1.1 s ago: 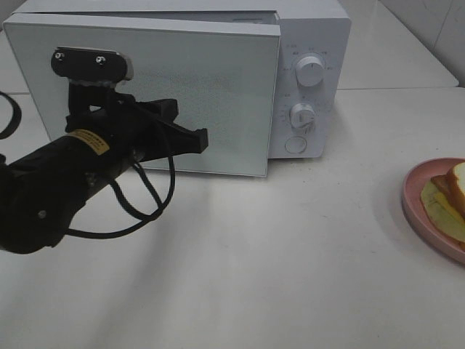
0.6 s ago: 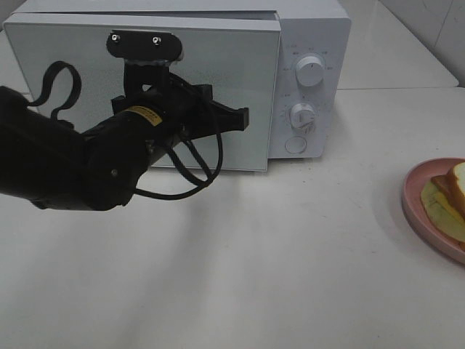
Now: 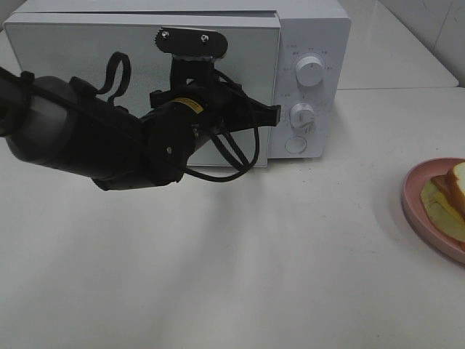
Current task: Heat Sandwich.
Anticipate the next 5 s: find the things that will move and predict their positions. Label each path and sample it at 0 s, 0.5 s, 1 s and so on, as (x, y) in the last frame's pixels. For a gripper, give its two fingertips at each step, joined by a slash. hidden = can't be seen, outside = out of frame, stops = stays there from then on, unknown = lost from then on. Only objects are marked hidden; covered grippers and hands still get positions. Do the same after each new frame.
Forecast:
black robot gripper: (229, 89)/(236, 91) (232, 87)/(240, 88) (233, 87)/(240, 89) (227, 86)/(234, 87) (224, 126)/(231, 128) (240, 197)/(248, 196) (141, 204)/(149, 196) (45, 195)/(54, 185) outside outside outside

